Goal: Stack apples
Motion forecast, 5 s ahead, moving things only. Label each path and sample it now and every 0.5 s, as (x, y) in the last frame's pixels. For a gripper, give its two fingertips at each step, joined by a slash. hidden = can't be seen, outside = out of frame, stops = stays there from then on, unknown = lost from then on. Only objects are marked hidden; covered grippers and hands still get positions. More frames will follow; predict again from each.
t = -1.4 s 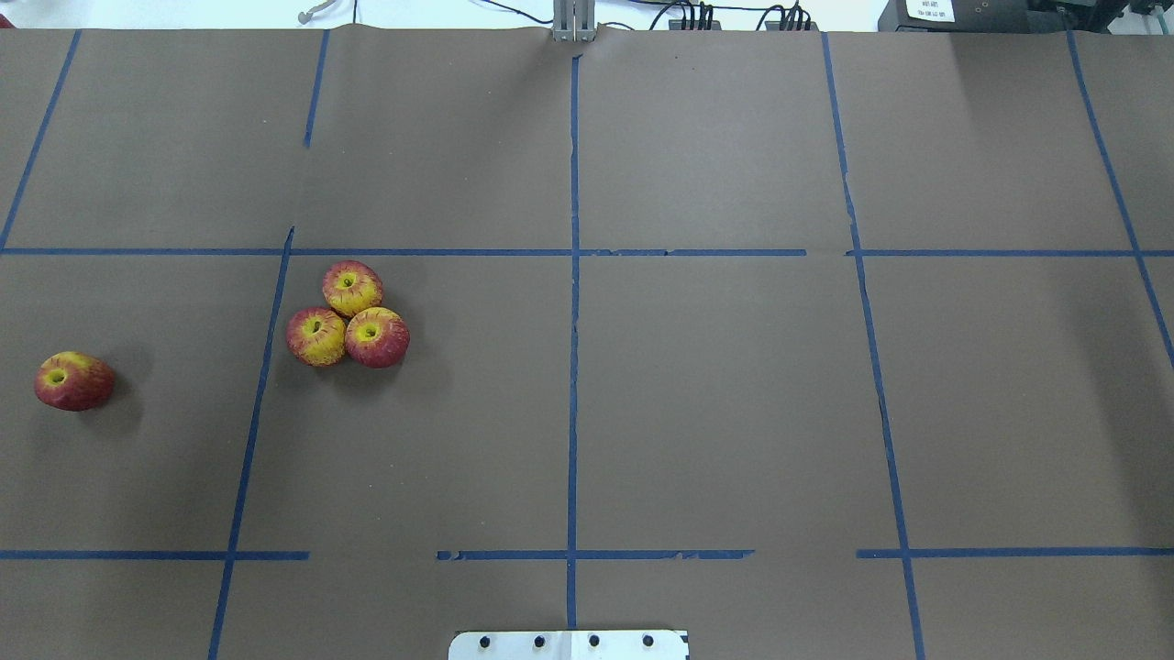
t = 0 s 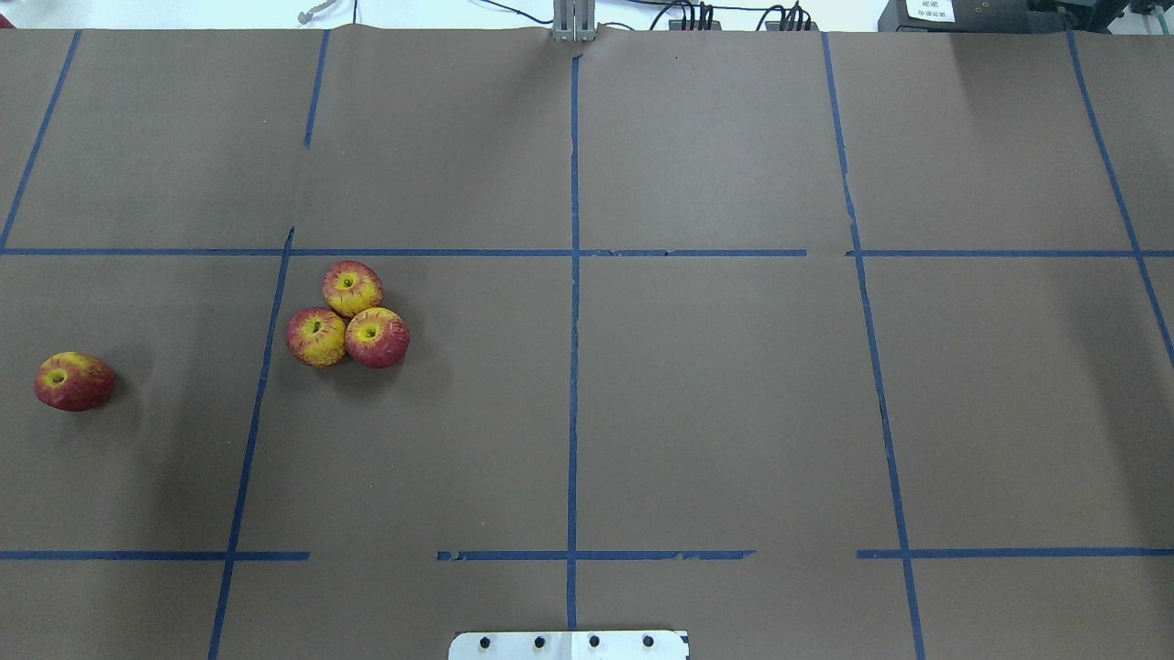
red and yellow apple: (73, 381) (73, 381) (73, 381) (73, 381) (77, 380) (99, 369) (192, 319) (279, 318) (327, 313) stops
robot's left gripper: outside (23, 329)/(84, 332) (22, 366)/(84, 370) (39, 373)/(100, 378) (62, 384)/(121, 391) (91, 376)/(136, 382) (202, 315)/(251, 314) (305, 323)/(357, 318) (311, 324)/(363, 319) stops

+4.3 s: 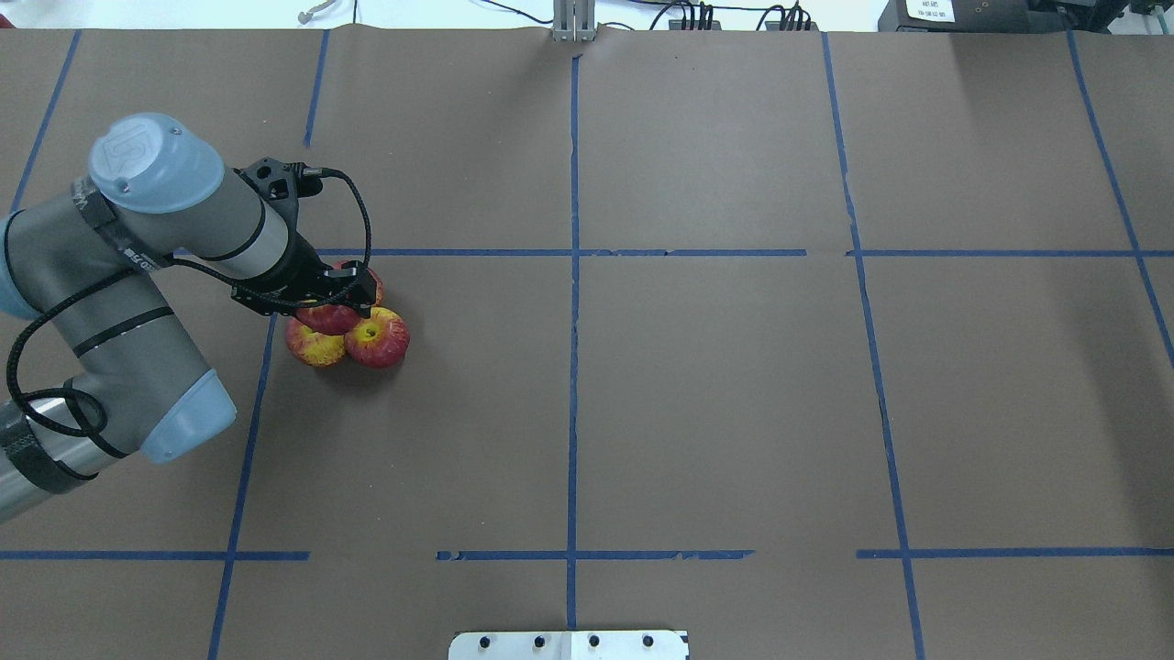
robot's left gripper: (315, 319)/(366, 315) (318, 320)/(370, 316) (308, 315)/(375, 310) (276, 277)/(346, 270) (138, 198)/(219, 198) outside outside outside outside outside outside

